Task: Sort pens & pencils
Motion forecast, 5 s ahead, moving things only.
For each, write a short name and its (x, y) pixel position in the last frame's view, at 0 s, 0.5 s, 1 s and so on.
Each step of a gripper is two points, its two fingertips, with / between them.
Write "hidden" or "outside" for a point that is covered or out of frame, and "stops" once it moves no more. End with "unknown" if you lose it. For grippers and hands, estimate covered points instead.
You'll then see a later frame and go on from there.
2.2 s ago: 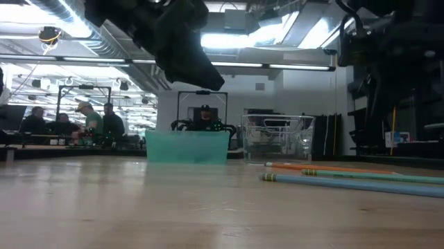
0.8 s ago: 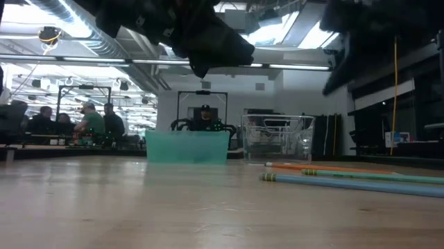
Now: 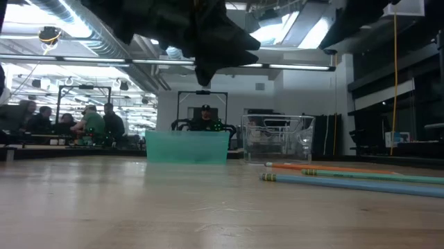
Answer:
robot's left gripper: (258, 59)/(259, 47) (273, 38)/(278, 23) (318, 37)/(327, 22) (301, 78)/(306, 66) (324, 109)/(330, 100) (283, 153)/(284, 154) (271, 178)/(271, 182) (270, 181)/(270, 183) (266, 205)/(266, 206) (272, 189)/(272, 189) (270, 171)/(270, 171)
robot's right gripper: (326, 44)/(322, 49) (331, 45)/(327, 49) (338, 40)/(334, 45) (374, 33)/(366, 43) stops

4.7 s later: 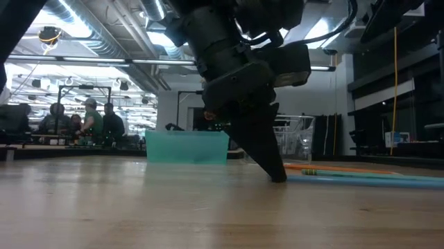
blue pencil: (369, 182) (361, 176) (361, 138) (352, 114) (347, 102) (344, 93) (345, 93) (341, 92) (350, 66) hidden hidden
robot's left gripper: (278, 182)/(278, 182) (272, 171)/(272, 171) (278, 129)/(279, 129) (274, 127)/(275, 127) (274, 102)/(274, 101) (274, 101)/(274, 101) (275, 101)/(275, 101) (274, 90)/(276, 89) (240, 54)/(243, 52) (220, 59)/(222, 58) (234, 91)/(238, 89)
robot's right gripper: (374, 34)/(366, 43) (375, 34)/(367, 43) (386, 22)/(372, 36) (405, 27)/(368, 51) (382, 63)/(352, 77) (368, 101)/(344, 105) (356, 108)/(344, 110) (354, 109)/(352, 109) (355, 77)/(352, 78) outside outside

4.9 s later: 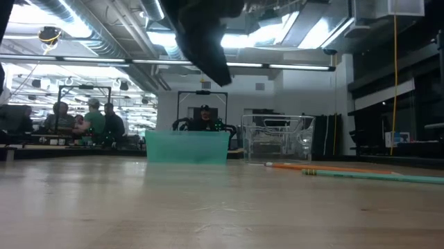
blue pencil: hidden hidden (279, 36) (275, 111) (279, 132) (279, 158) stops
robot's left gripper: (225, 86)/(229, 84) (247, 93)/(252, 89) (247, 99)/(250, 97) (232, 115)/(233, 116) (234, 117)/(236, 118) (234, 118)/(237, 118) (266, 102)/(271, 94) (297, 110)/(302, 103) (318, 151)/(325, 150) (311, 165)/(317, 168) (309, 174)/(314, 178)
robot's right gripper: outside outside (258, 36)/(259, 37) (265, 109)/(267, 110) (273, 126)/(277, 128) (261, 106)/(270, 112) (300, 25)/(303, 36) outside outside stops

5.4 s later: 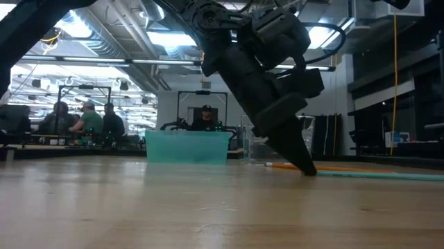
mint green pencil: (380, 176) (376, 174) (380, 162) (380, 158) (378, 142) (378, 141) (374, 137) (371, 132) (360, 118) (322, 75) (290, 81)
robot's left gripper: (305, 182)/(305, 182) (306, 170)/(306, 170) (311, 160)/(311, 160) (310, 155)/(310, 155) (308, 140)/(308, 140) (307, 139)/(307, 139) (305, 127)/(305, 127) (303, 127)/(305, 127) (265, 96)/(269, 94) (205, 91)/(205, 90) (185, 88)/(186, 87)
robot's right gripper: outside/(375, 0) outside/(375, 0) (397, 27)/(388, 44) (379, 98)/(370, 109) (388, 119)/(370, 127) (392, 142)/(364, 148) (382, 155)/(370, 157) (378, 154)/(376, 155) (372, 145)/(370, 146) (305, 78)/(305, 79) (276, 85)/(276, 86)

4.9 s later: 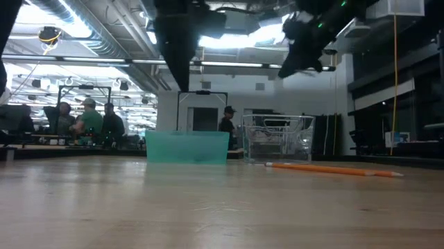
mint green pencil: (294, 71) (279, 114) (278, 128) (277, 149) (277, 160) stops
robot's left gripper: (186, 92)/(186, 92) (179, 80)/(179, 78) (177, 86)/(177, 83) (180, 84)/(180, 81) (180, 83)/(181, 80) (213, 53)/(215, 45) (253, 51)/(255, 41) (253, 60)/(255, 51) (249, 66)/(251, 58) stops
robot's right gripper: (280, 77)/(280, 77) (268, 116)/(268, 117) (265, 134)/(267, 135) (264, 134)/(269, 136) (262, 95)/(271, 102) (310, 61)/(313, 69) (345, 76)/(346, 86) (338, 121)/(341, 126) (329, 144)/(331, 143) (328, 158)/(331, 157) (331, 177)/(334, 174)

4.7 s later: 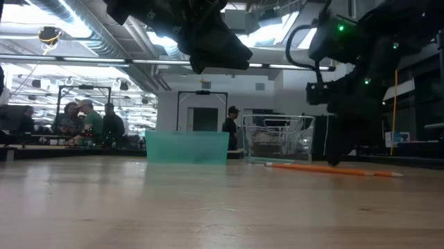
orange pencil: (320, 169) (320, 169) (291, 172) (287, 174) (287, 170) (287, 165) (286, 159) (279, 168) stops
orange pencil: (343, 170) (343, 170) (340, 169) (352, 171) stops
robot's right gripper: (329, 167)/(332, 166) (334, 181)/(336, 177) (338, 182)/(339, 181) (341, 146)/(341, 146) (342, 145)/(342, 147) (351, 170)/(346, 169) (350, 179)/(346, 176) (345, 170)/(340, 167) (302, 164)/(304, 163) (286, 173)/(289, 170) (286, 174)/(287, 172)

